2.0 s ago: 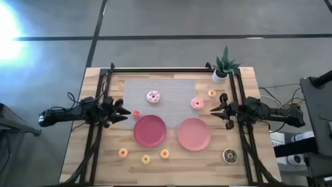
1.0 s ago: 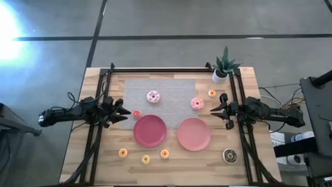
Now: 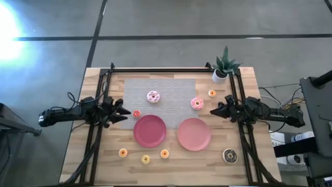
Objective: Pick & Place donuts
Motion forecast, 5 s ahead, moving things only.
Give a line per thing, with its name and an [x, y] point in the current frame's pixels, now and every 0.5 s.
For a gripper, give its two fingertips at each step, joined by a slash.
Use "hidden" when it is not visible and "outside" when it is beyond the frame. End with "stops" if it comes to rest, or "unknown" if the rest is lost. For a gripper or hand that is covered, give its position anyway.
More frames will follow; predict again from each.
chocolate sprinkled donut: [230, 156] [230, 156] [230, 156] [230, 156] hidden hidden hidden [198, 133] [199, 137] [198, 135] [198, 132]
robot's right gripper: [211, 113]/[210, 112] [210, 102]/[210, 102] [208, 123]/[209, 122] [230, 147]/[231, 142] [234, 155]/[233, 147] [230, 156]/[229, 148] [227, 154]/[227, 152] [202, 134]/[202, 134] [201, 138]/[202, 136] [201, 138]/[203, 131] [201, 118]/[206, 112]

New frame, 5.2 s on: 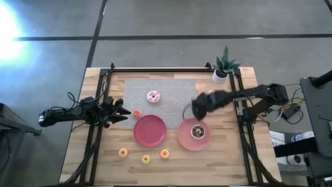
pink sprinkled donut: hidden [197, 103] [197, 103] [191, 112] [186, 124] [185, 131] stops
robot's left gripper: [131, 114]/[128, 118] [131, 114]/[128, 118] [131, 114]/[128, 118] [131, 114]/[128, 118] [131, 114]/[128, 118] [131, 114]/[128, 118] [131, 114]/[128, 118] [131, 111]/[129, 114] [125, 89]/[123, 90] [130, 86]/[130, 87] [143, 89]/[146, 89]
robot's right gripper: [203, 110]/[209, 106] [197, 103]/[203, 100] [197, 105]/[201, 102] [191, 104]/[192, 104] [185, 127]/[185, 127] [186, 131]/[188, 127] [182, 124]/[186, 118] [178, 111]/[182, 106] [177, 97]/[181, 93] [174, 85]/[179, 82] [174, 84]/[179, 81]

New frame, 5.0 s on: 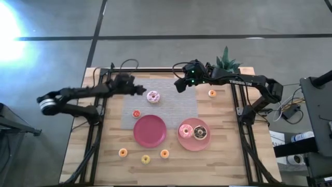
lilac drizzled donut: [153, 97] [153, 97] [153, 97] [153, 97] [154, 98] [152, 109] [149, 119] [164, 118] [177, 111] [184, 105] [186, 105]
robot's left gripper: [143, 88]/[146, 88] [147, 87]/[151, 89] [148, 91]/[152, 93] [150, 93]/[153, 96] [154, 91]/[154, 91] [152, 97]/[152, 97] [150, 116]/[150, 116] [165, 114]/[165, 114] [178, 108]/[178, 108] [184, 100]/[184, 101] [185, 101]/[185, 101]
robot's right gripper: [174, 84]/[179, 81] [175, 84]/[180, 81] [176, 85]/[181, 81] [177, 84]/[181, 81] [177, 85]/[181, 81] [181, 86]/[185, 82] [183, 87]/[187, 83] [189, 84]/[193, 80] [195, 102]/[198, 100] [190, 106]/[192, 104] [187, 106]/[190, 105]

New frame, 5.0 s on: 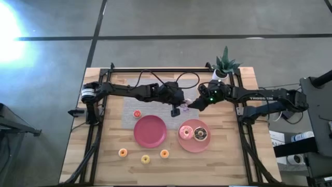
lilac drizzled donut: [186, 105] [187, 105] [191, 114] [200, 133] [198, 139] [196, 146] [199, 144] stops
robot's left gripper: [185, 101]/[185, 101] [186, 101]/[186, 102] [180, 104]/[182, 110] [171, 114]/[172, 121] [162, 131]/[163, 137] [159, 129]/[161, 135] [159, 130]/[161, 136] [152, 130]/[153, 137] [134, 106]/[138, 110] [132, 108]/[136, 110] [135, 108]/[138, 111]
robot's right gripper: [187, 106]/[190, 105] [189, 106]/[189, 105] [193, 108]/[193, 108] [202, 133]/[202, 133] [196, 143]/[196, 142] [199, 147]/[201, 145] [204, 140]/[207, 137] [200, 131]/[203, 128] [195, 133]/[198, 129] [195, 132]/[198, 129] [194, 130]/[197, 126]

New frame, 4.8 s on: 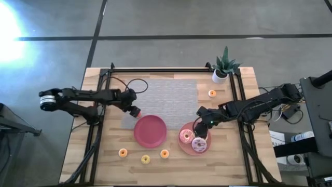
small red donut: [137, 113] hidden hidden [148, 122] [146, 123] stops
robot's left gripper: [133, 108]/[137, 111] [135, 110]/[138, 112] [140, 105]/[140, 105] [148, 119]/[148, 119] [145, 120]/[146, 122] [139, 124]/[141, 128] [126, 149]/[128, 153] [124, 160]/[125, 163] [120, 155]/[122, 160] [121, 149]/[123, 152] [119, 151]/[122, 154]

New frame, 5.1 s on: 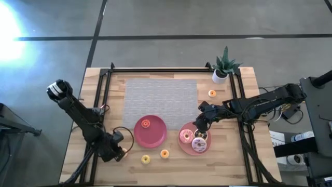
small orange donut: [123, 153] [130, 148] [137, 144] [144, 139] [149, 130] hidden hidden hidden [154, 130] [159, 128] [156, 126]
robot's left gripper: [119, 151]/[122, 154] [123, 151]/[124, 152] [137, 141]/[137, 141] [145, 140]/[145, 140] [150, 129]/[150, 129] [152, 130]/[152, 130] [152, 129]/[152, 129] [152, 130]/[152, 130] [153, 124]/[154, 125] [144, 121]/[146, 125] [135, 120]/[137, 124]
robot's right gripper: [193, 123]/[196, 120] [193, 123]/[196, 120] [183, 123]/[184, 119] [171, 129]/[170, 122] [163, 134]/[160, 128] [157, 136]/[153, 131] [154, 136]/[150, 131] [154, 131]/[152, 129] [159, 132]/[159, 132] [164, 128]/[164, 128] [156, 131]/[156, 130]

